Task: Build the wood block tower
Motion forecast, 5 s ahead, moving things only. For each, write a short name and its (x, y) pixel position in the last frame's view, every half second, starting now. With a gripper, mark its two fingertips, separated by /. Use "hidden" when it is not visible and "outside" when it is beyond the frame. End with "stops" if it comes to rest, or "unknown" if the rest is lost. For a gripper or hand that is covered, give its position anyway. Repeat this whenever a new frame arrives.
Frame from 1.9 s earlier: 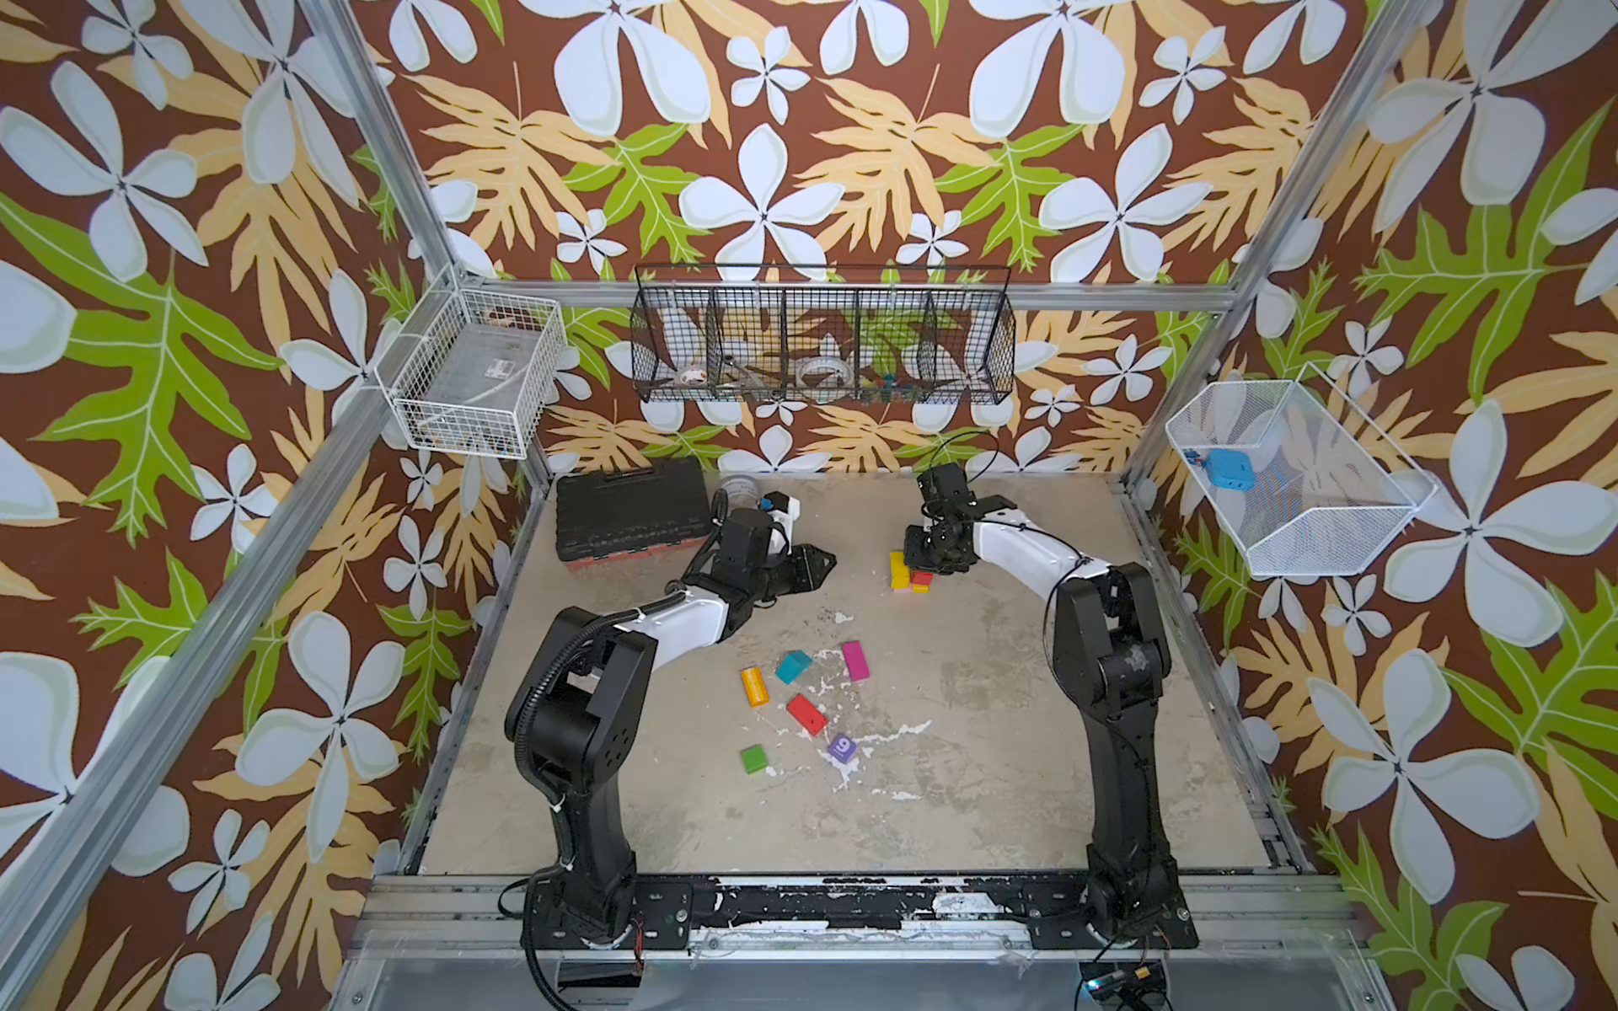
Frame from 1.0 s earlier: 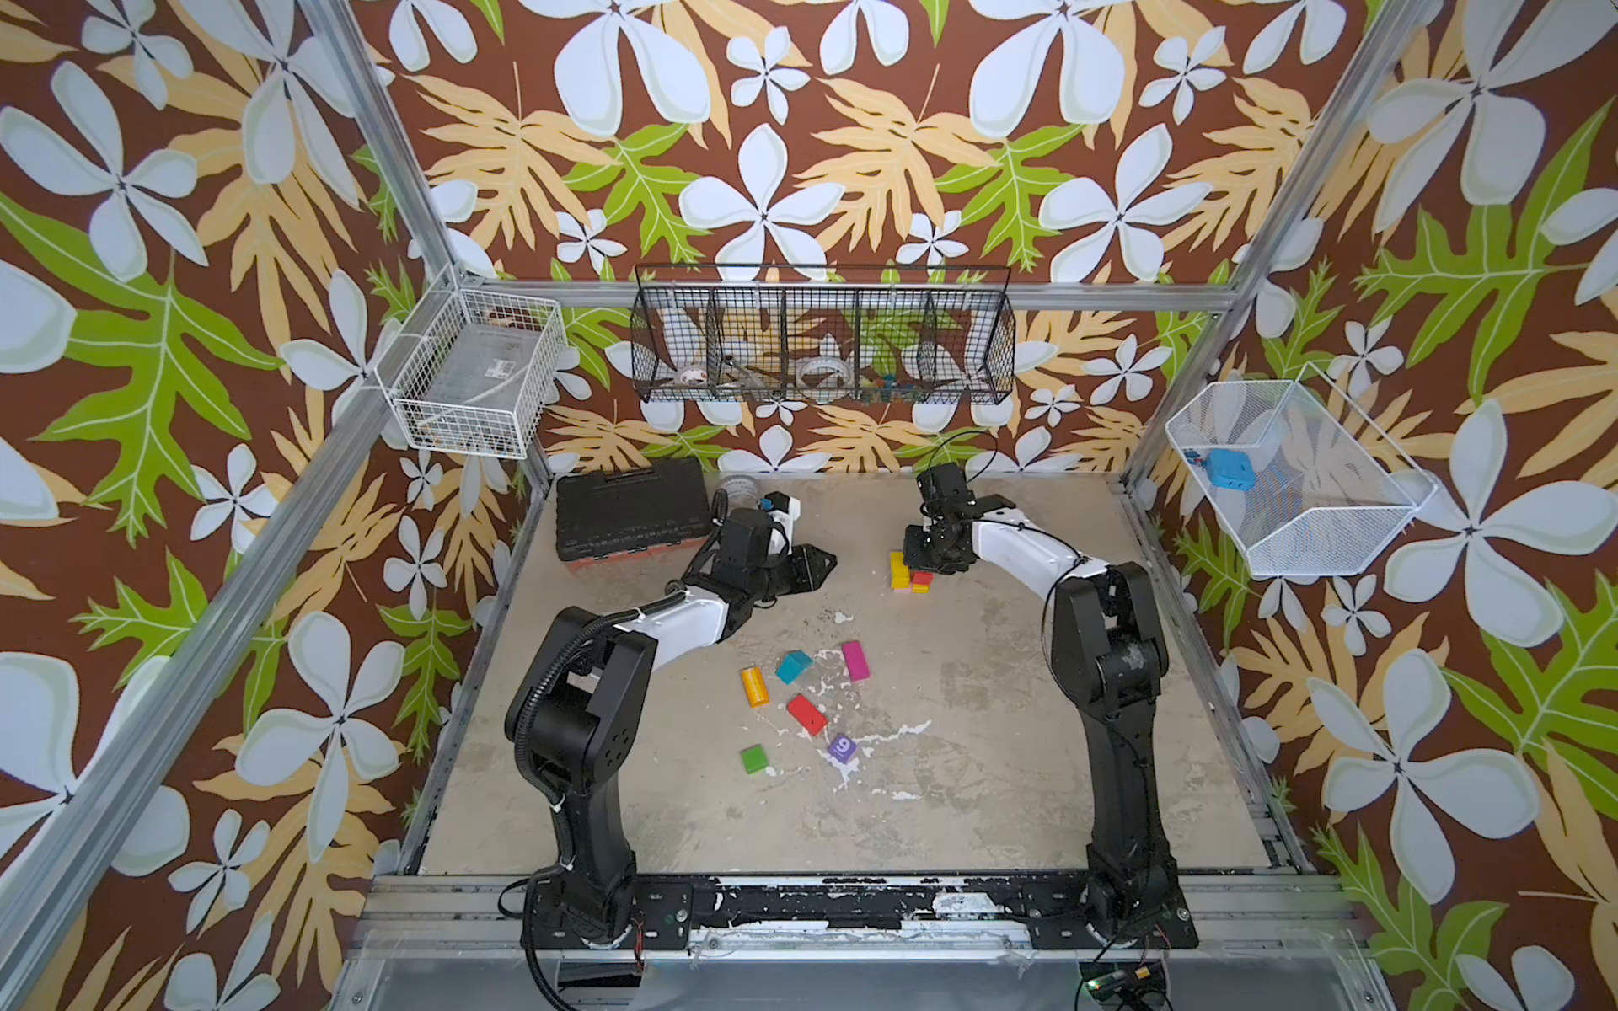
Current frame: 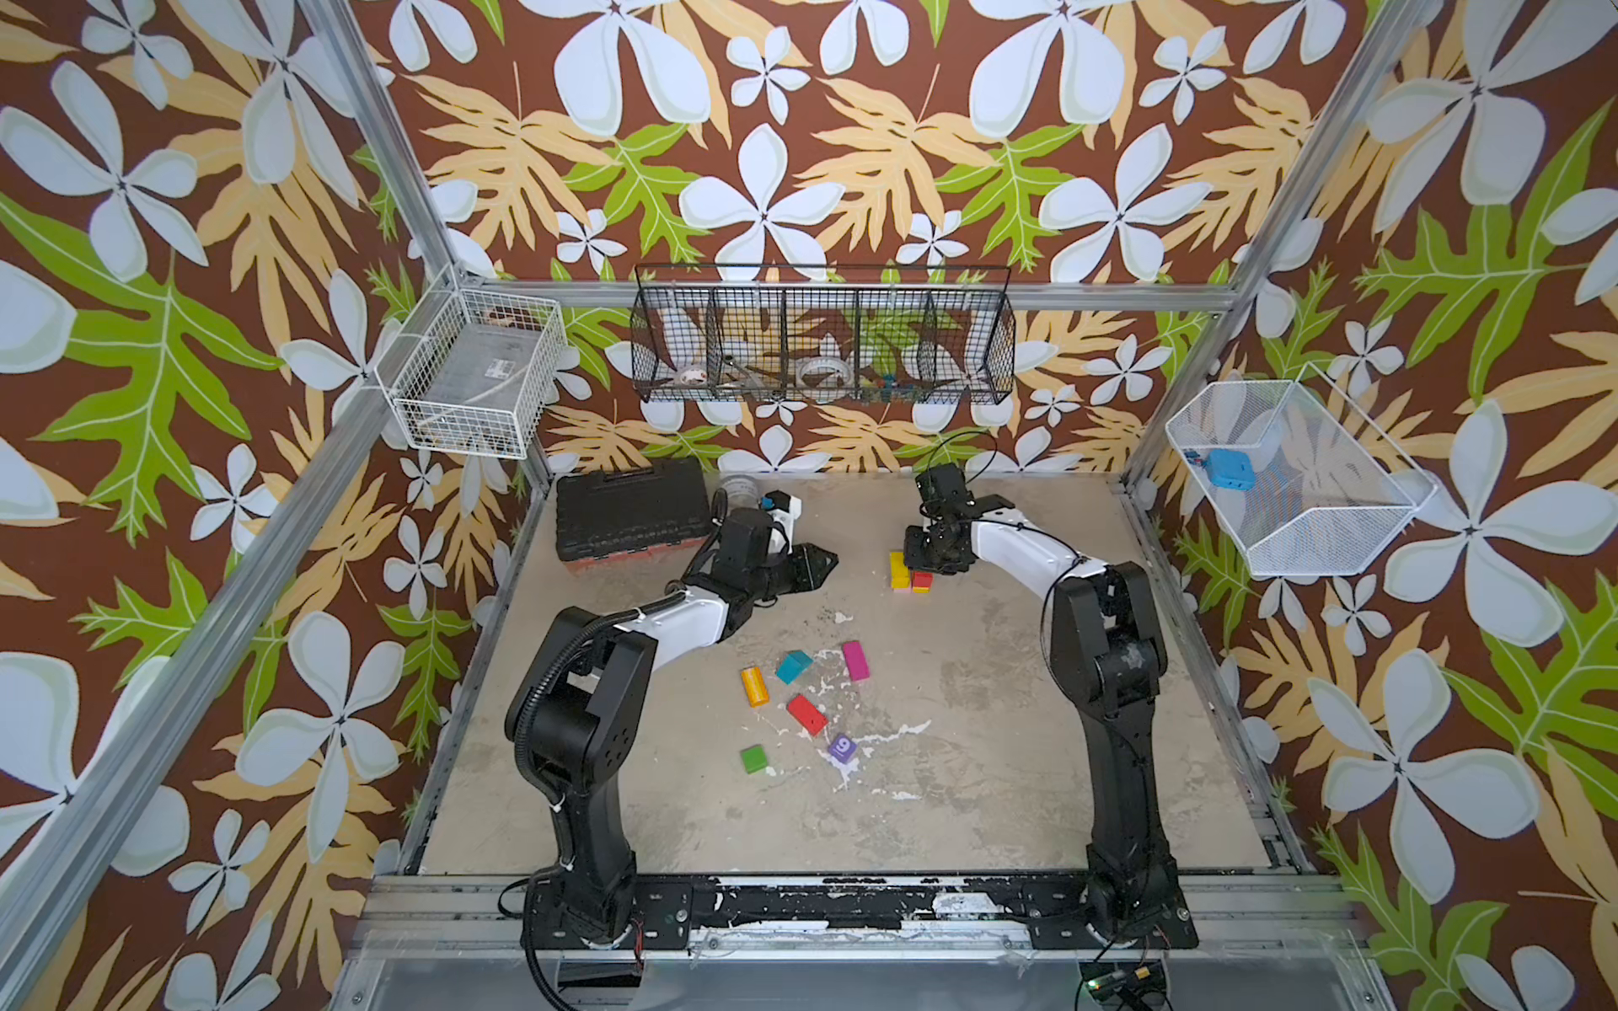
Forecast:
robot's left gripper: (826, 560)/(837, 558) (828, 560)/(839, 558) (839, 566)/(850, 565) (860, 566)/(872, 565) (871, 574)/(882, 573) (875, 571)/(887, 570) (885, 567)/(897, 567) (883, 568)/(895, 568) (880, 572)/(892, 573) (807, 563)/(826, 562) (639, 623)/(677, 609)
robot's right gripper: (910, 560)/(928, 563) (911, 549)/(934, 551) (951, 553)/(977, 559) (938, 560)/(963, 565) (937, 562)/(961, 567) (934, 566)/(958, 571) (933, 565)/(957, 571) (931, 562)/(955, 567) (937, 559)/(961, 564) (951, 556)/(994, 565) (889, 595)/(939, 589)

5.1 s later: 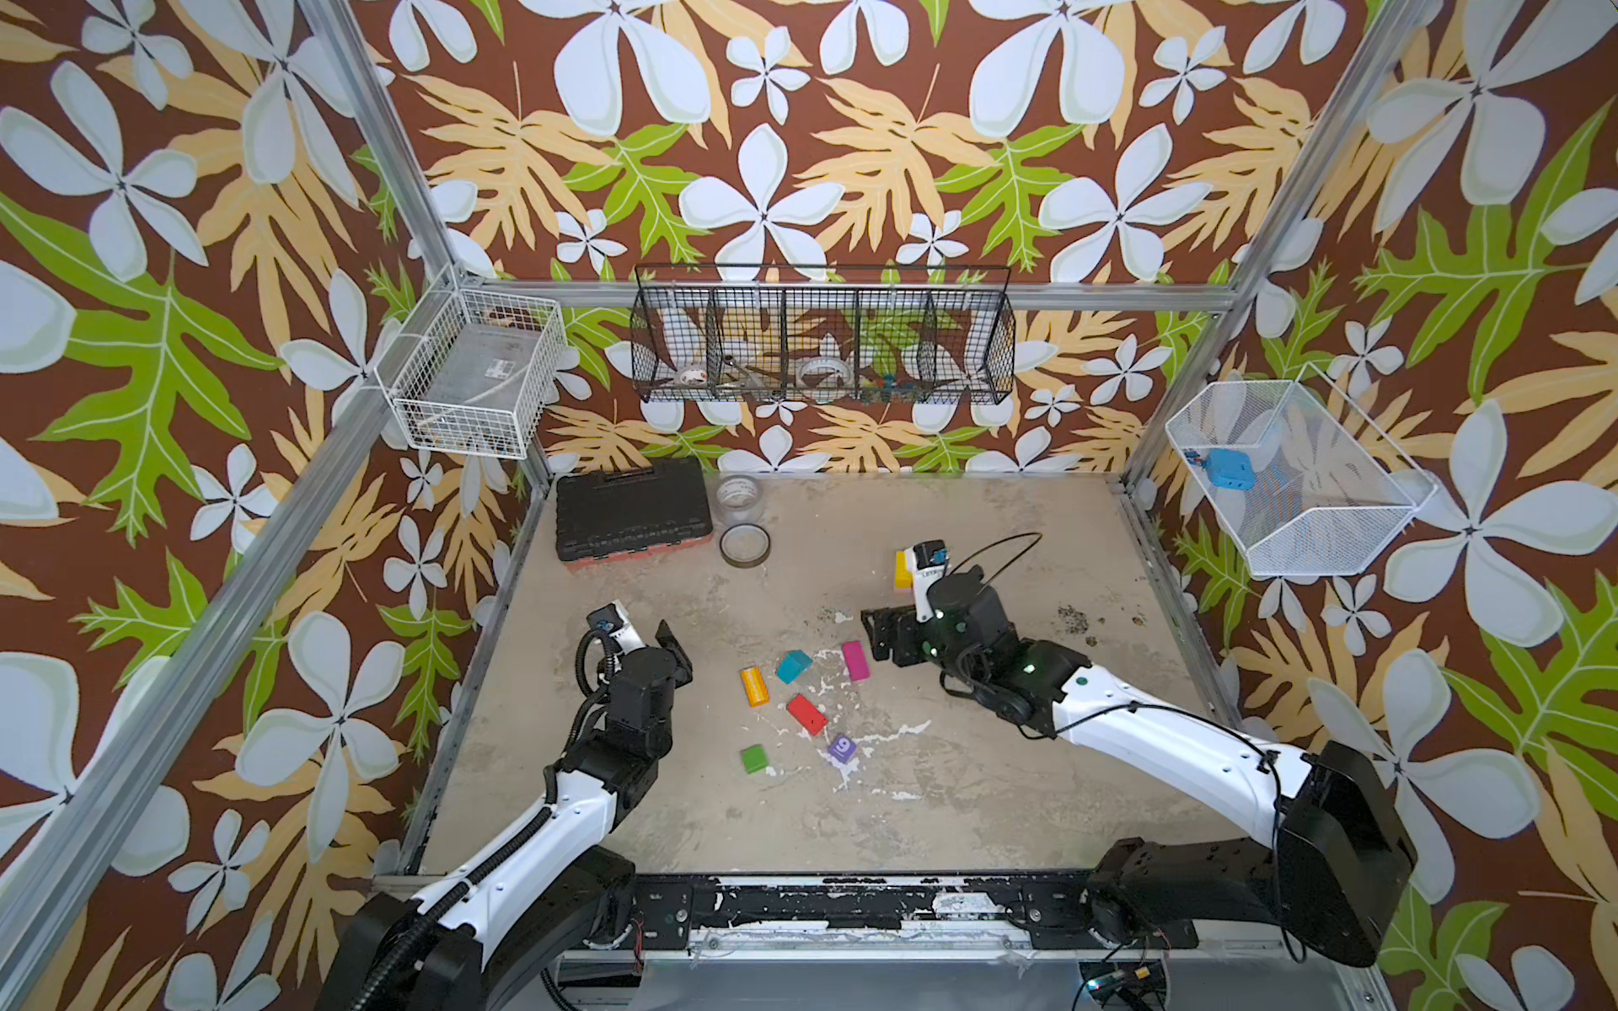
magenta rectangular block: (854, 660) (854, 660) hidden (872, 650) hidden (906, 636) (908, 634) hidden hidden hidden hidden
robot's right gripper: (862, 617)/(913, 607) (843, 717)/(892, 699) (843, 682)/(882, 673) (875, 662)/(913, 658) (896, 653)/(935, 654) (918, 655)/(957, 659) (900, 659)/(954, 661) (880, 641)/(931, 643) (880, 635)/(924, 638) (883, 633)/(909, 635) (882, 588)/(913, 589)

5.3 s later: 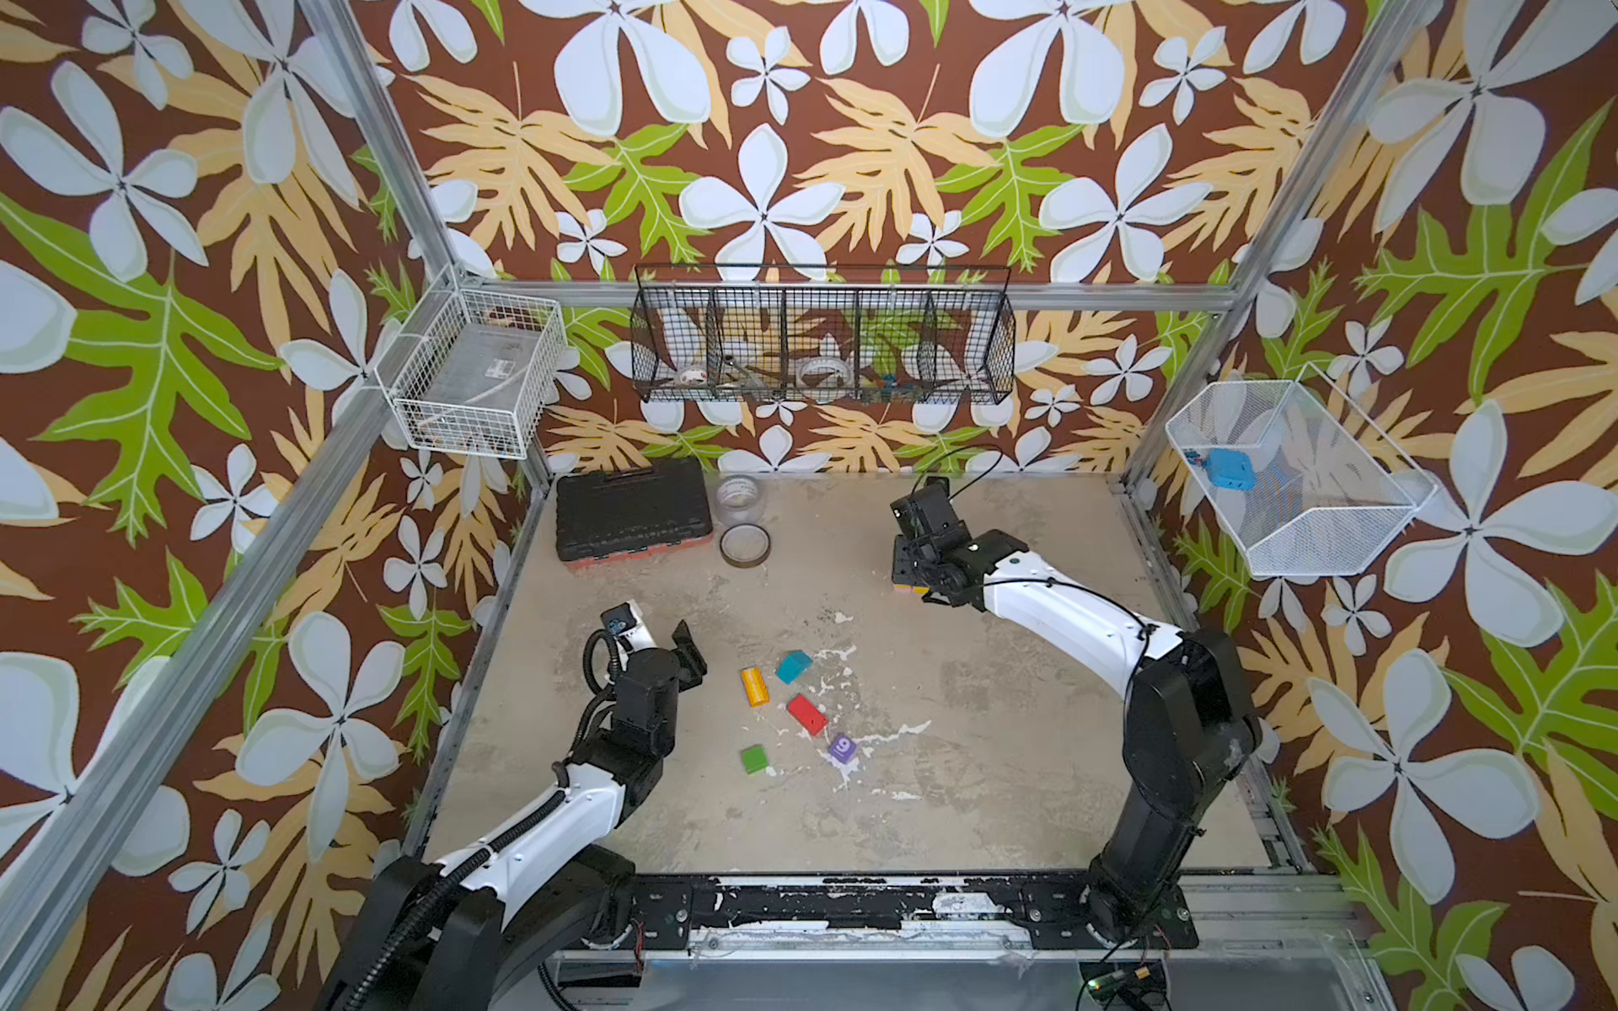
robot's right gripper: (901, 556)/(934, 558) (907, 528)/(938, 530) (899, 529)/(929, 528) (903, 550)/(932, 550) (899, 549)/(929, 550) (897, 548)/(925, 549) (894, 552)/(931, 552) (895, 538)/(937, 539) (848, 600)/(901, 594) (822, 663)/(874, 651) (803, 708)/(850, 689)

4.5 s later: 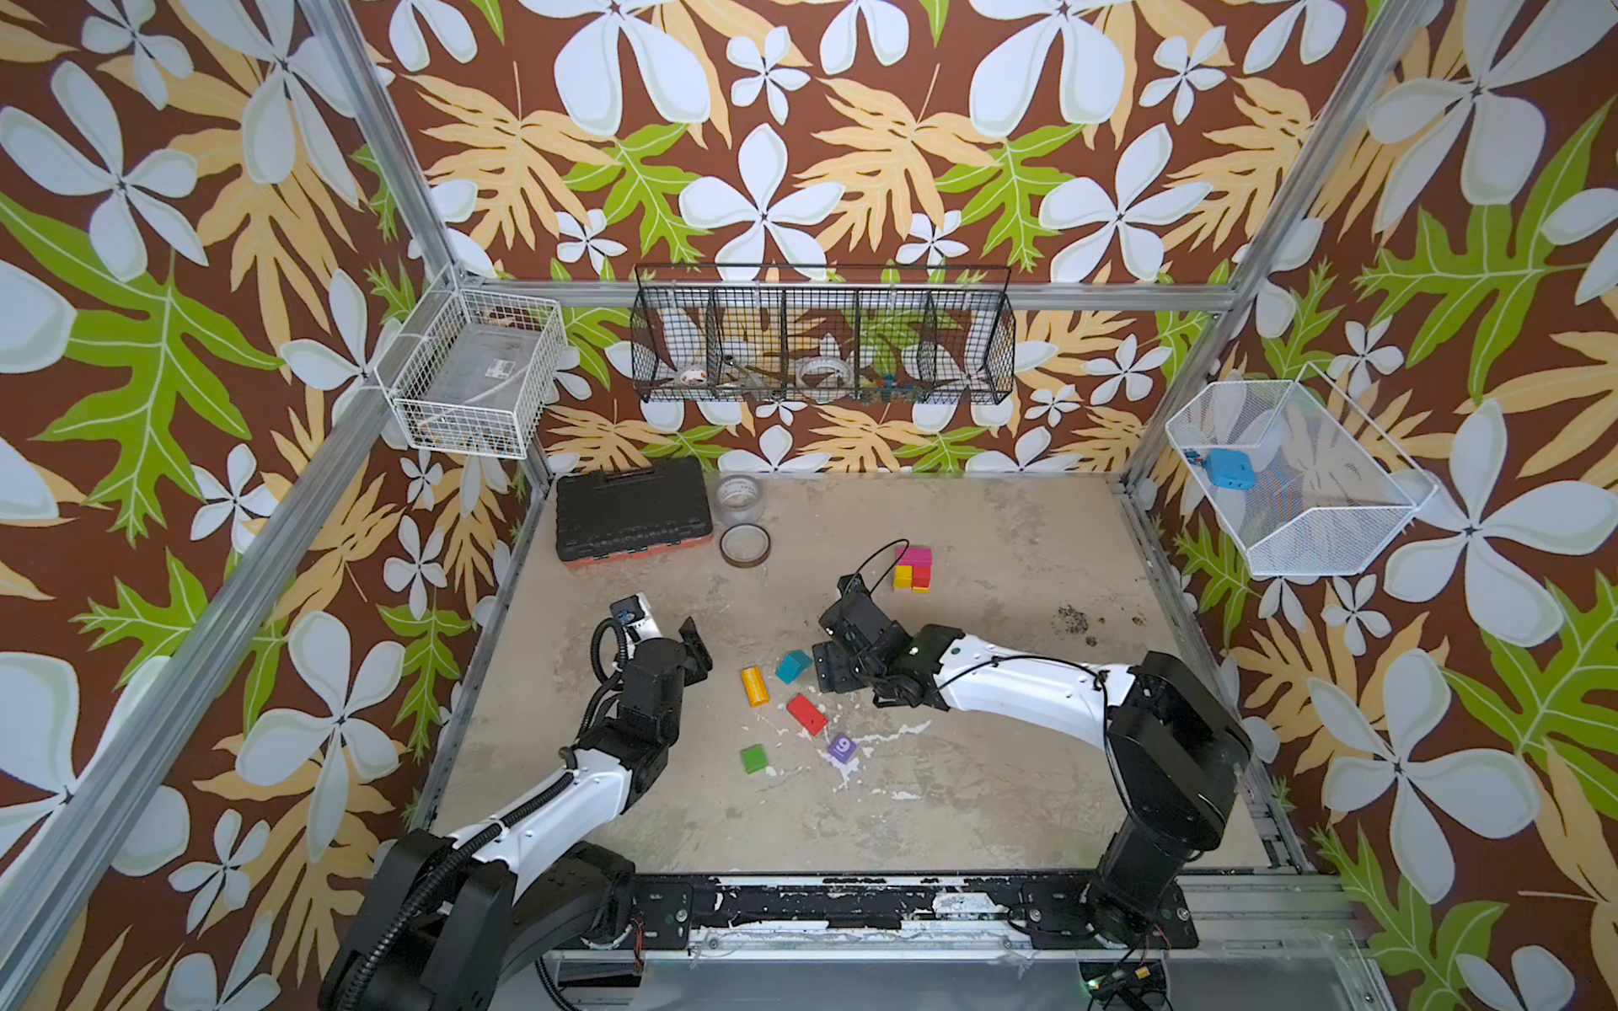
robot's right gripper: (821, 660)/(872, 648) (806, 703)/(853, 686) (804, 721)/(849, 702) (847, 708)/(895, 695) (819, 722)/(873, 705) (809, 710)/(862, 695) (806, 694)/(849, 683) (824, 694)/(852, 687) (866, 604)/(899, 604) (901, 574)/(932, 577) (892, 565)/(922, 567)

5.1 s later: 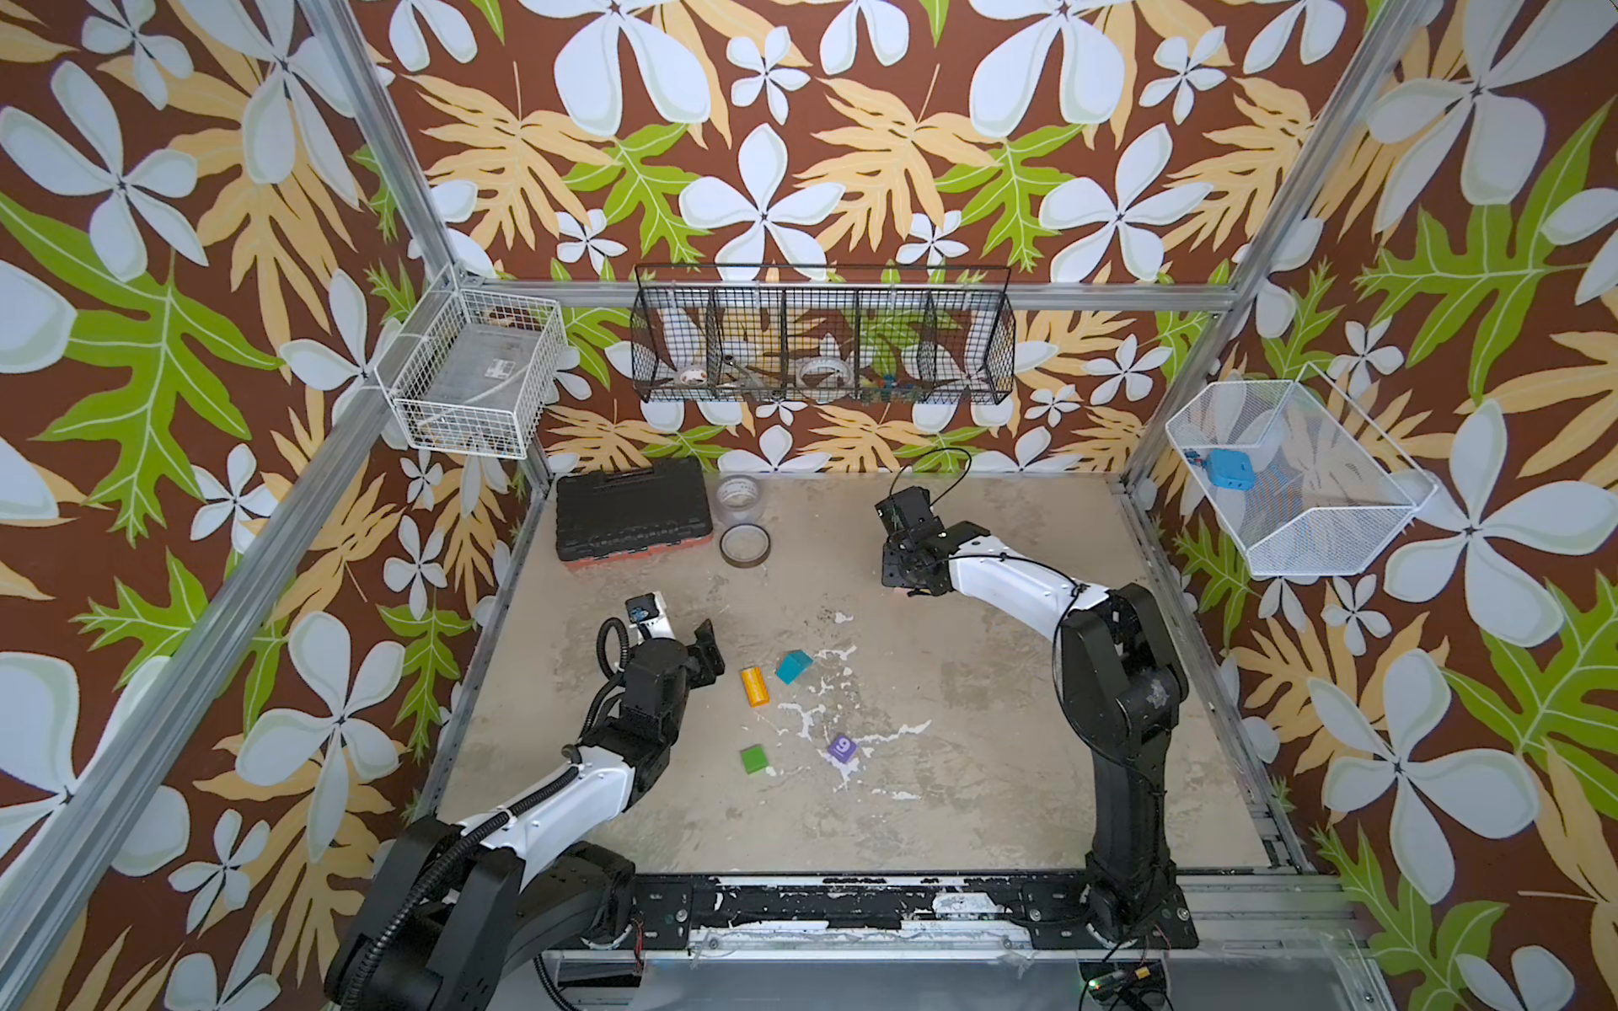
robot's right gripper: (894, 567)/(924, 569) (898, 569)/(928, 570) (898, 569)/(928, 570) (897, 568)/(930, 570) (894, 568)/(929, 570) (892, 566)/(938, 568) (908, 551)/(961, 556) (867, 619)/(927, 617) (817, 696)/(871, 684) (815, 751)/(859, 731) (811, 753)/(851, 730)

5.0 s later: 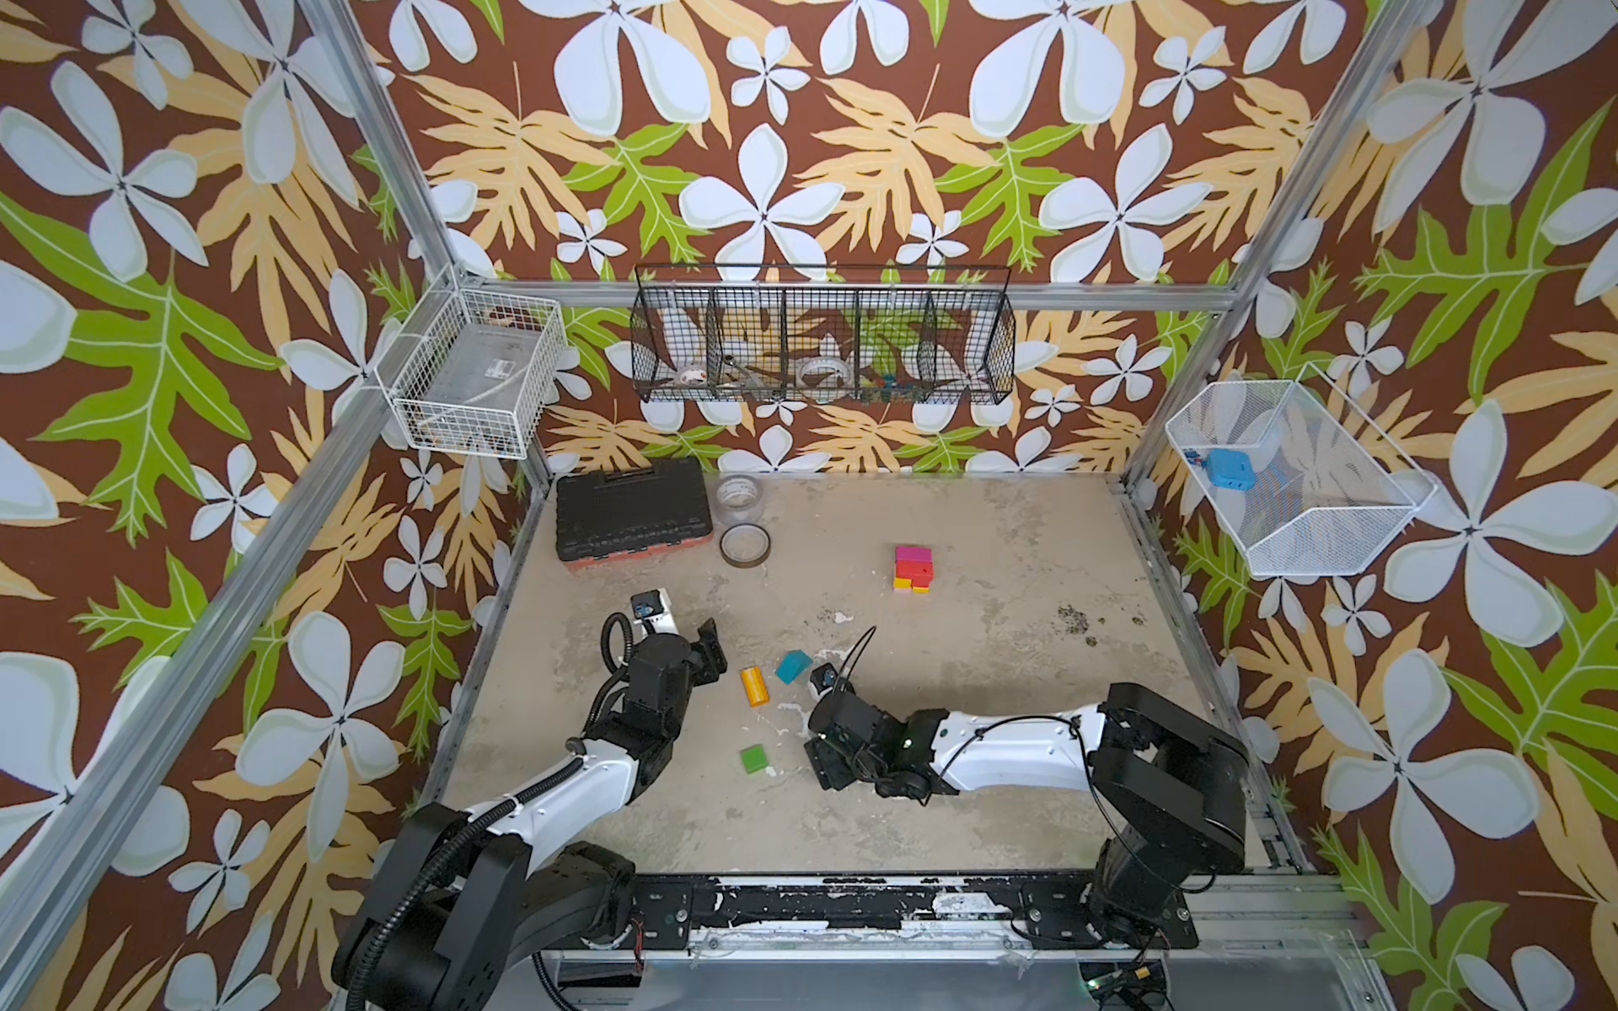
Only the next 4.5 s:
robot's right gripper: (811, 753)/(851, 730) (822, 757)/(847, 741) (827, 751)/(840, 742) (854, 615)/(870, 613) (927, 553)/(943, 555) (919, 552)/(933, 552) stops

